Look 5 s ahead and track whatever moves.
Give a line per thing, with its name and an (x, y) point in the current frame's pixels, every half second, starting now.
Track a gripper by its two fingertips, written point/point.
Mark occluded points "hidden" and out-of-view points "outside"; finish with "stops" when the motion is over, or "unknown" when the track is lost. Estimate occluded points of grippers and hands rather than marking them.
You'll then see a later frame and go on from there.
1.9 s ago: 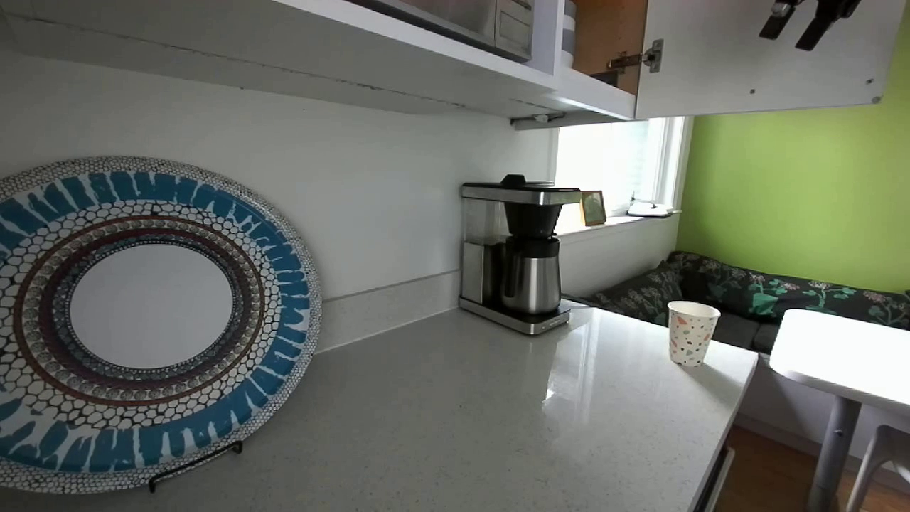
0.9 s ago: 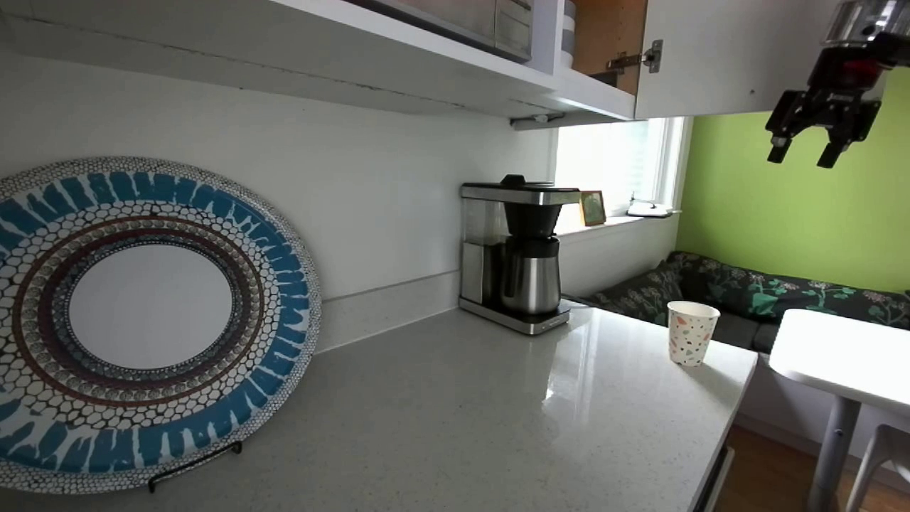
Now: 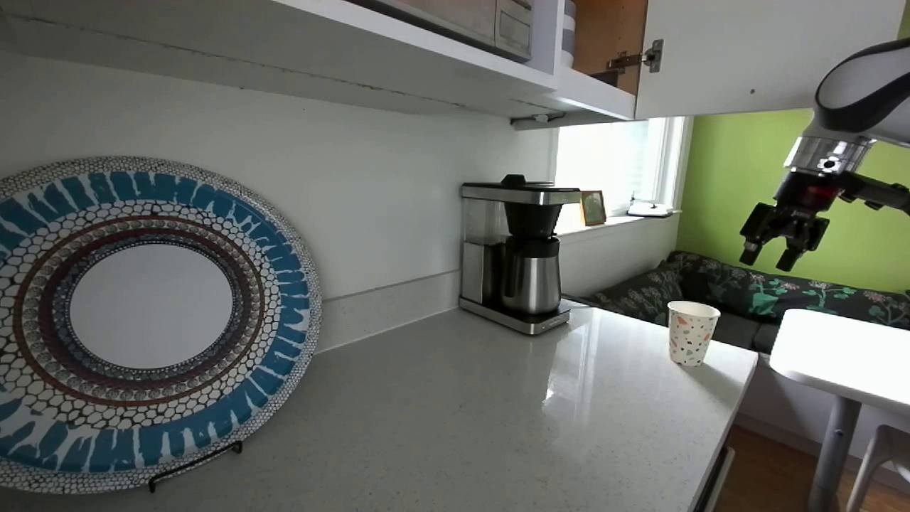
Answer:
speckled paper cup: (691, 333) (691, 333) (691, 333) (692, 333) (695, 334) (699, 334) (700, 319) (699, 251) (711, 140) (689, 44) (641, 17)
gripper: (781, 269)/(747, 265) (761, 287)/(729, 284) (751, 306)/(715, 304) (744, 314)/(708, 313) (735, 320)/(713, 319) (723, 320)/(722, 320) (717, 308)/(715, 308) (722, 243)/(720, 243) (740, 119)/(738, 119) (726, 15)/(724, 14) outside

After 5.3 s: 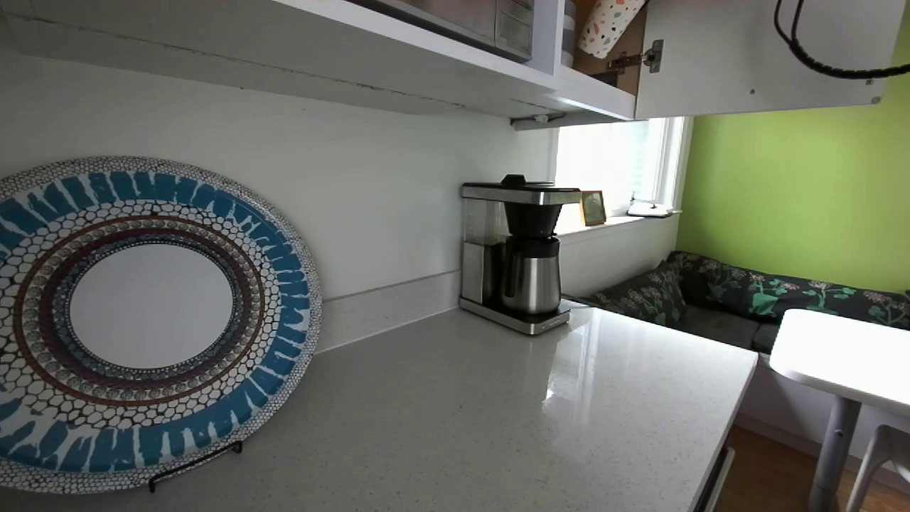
speckled paper cup: (611, 18) (586, 30) (578, 38) (574, 44) (569, 53) (566, 51) (564, 47) (564, 47) (565, 46) (583, 38) (585, 37)
gripper: (640, 5)/(639, 4) (611, 21)/(610, 20) (604, 40)/(593, 33) (613, 51)/(583, 34) (616, 54)/(584, 37) (599, 57)/(581, 47) (590, 46)/(560, 25) (573, 54)/(557, 43) (576, 51)/(575, 50) (600, 44)/(600, 43) (622, 56)/(602, 43)

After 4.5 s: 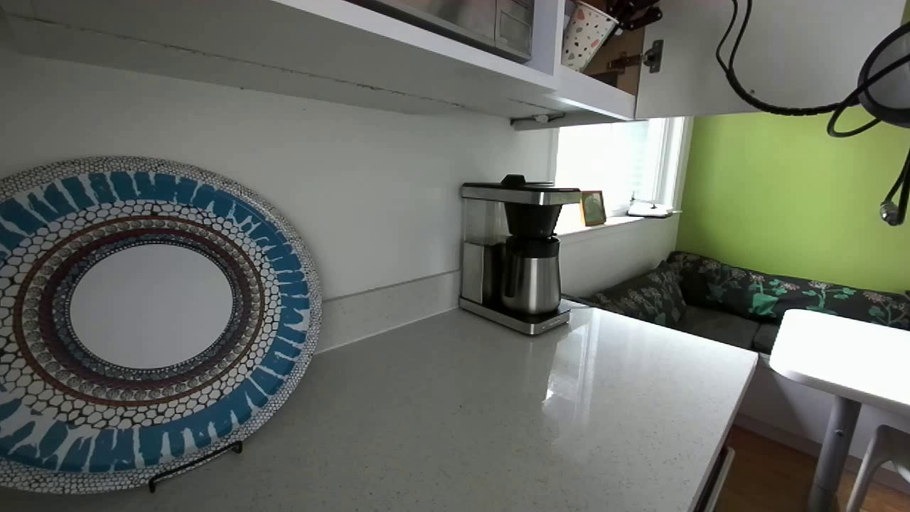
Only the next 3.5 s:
gripper: (602, 44)/(601, 43) (622, 56)/(601, 42) (622, 53)/(588, 27) (609, 52)/(575, 27) (598, 43)/(564, 17) (600, 33)/(567, 5) outside outside

